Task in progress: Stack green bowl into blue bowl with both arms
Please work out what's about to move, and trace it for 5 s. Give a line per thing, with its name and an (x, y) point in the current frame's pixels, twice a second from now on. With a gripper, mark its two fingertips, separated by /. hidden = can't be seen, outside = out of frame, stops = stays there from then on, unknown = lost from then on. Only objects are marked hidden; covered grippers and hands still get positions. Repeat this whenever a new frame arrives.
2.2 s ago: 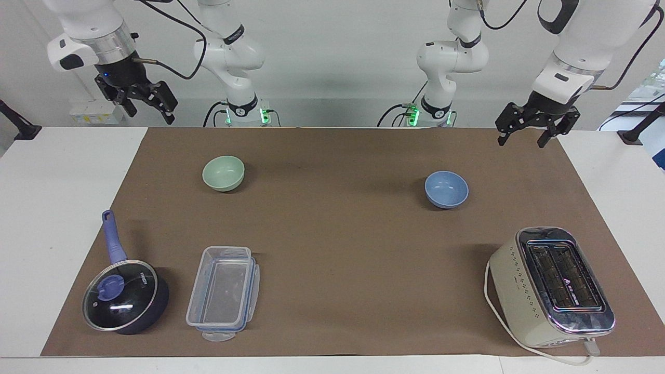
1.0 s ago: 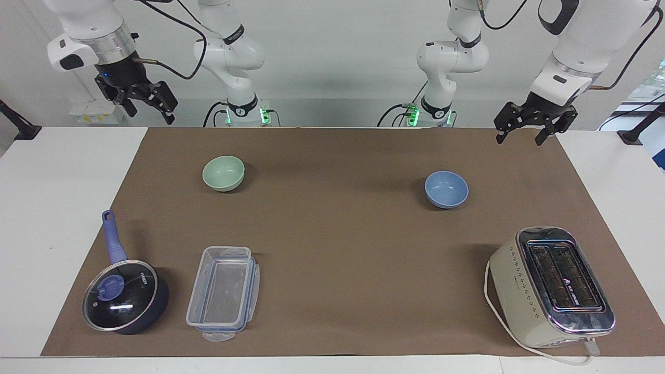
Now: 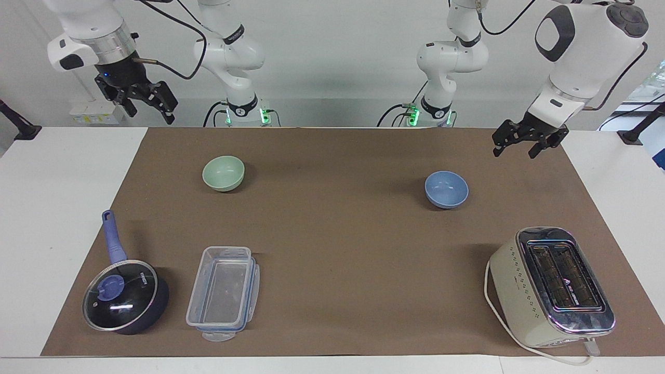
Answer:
blue bowl: (446, 189) (446, 189) (446, 189) (446, 189) (446, 189) (440, 190) (434, 187) (407, 182) (373, 179) (356, 179) (356, 181)
robot's left gripper: (497, 156)/(530, 158) (486, 171)/(516, 176) (478, 181)/(507, 186) (465, 194)/(491, 200) (447, 193)/(472, 200) (451, 199)/(455, 200) (457, 196)/(458, 197) (428, 191)/(429, 191) (383, 187)/(384, 187) (367, 189)/(371, 189) (371, 194)/(394, 195)

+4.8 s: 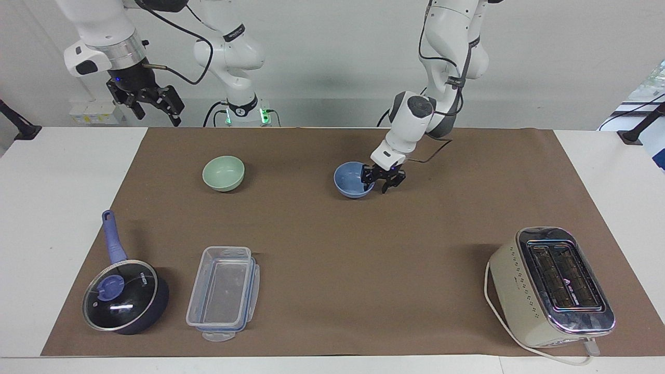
robot's left gripper: (366, 192)/(383, 194) (395, 197)/(422, 197) (458, 184)/(489, 187) (510, 159)/(547, 161) (519, 145)/(558, 146) stops
robot's right gripper: (143, 116)/(176, 123) (143, 116)/(177, 123) (142, 116)/(175, 123) (144, 123)/(176, 130) (163, 148)/(192, 155) (190, 166)/(217, 171) (195, 170)/(221, 174) (196, 170)/(222, 172) (195, 171)/(219, 172) (204, 172)/(215, 172) (208, 169)/(209, 169)

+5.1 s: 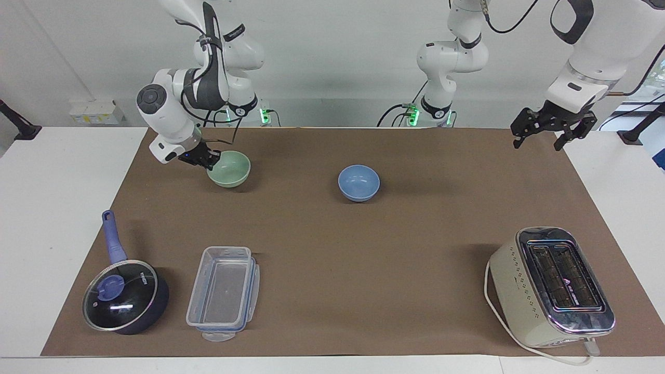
green bowl: (229, 168) (260, 160) (306, 161) (346, 162) (357, 168) (359, 171) (360, 175) stops
robot's right gripper: (209, 168)/(210, 168) (239, 163)/(241, 163) (283, 160)/(285, 160) (327, 160)/(328, 160) (336, 166)/(338, 166) (339, 169)/(341, 169) (341, 173)/(342, 174) (335, 172)/(351, 173) (301, 155)/(329, 156) (229, 147)/(259, 148) (170, 135)/(205, 139)

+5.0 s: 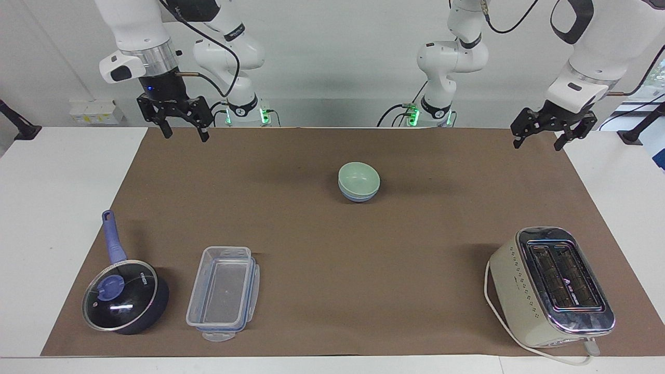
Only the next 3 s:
robot's right gripper: (171, 136)/(206, 139) (155, 119)/(189, 124) (148, 108)/(183, 115) stops

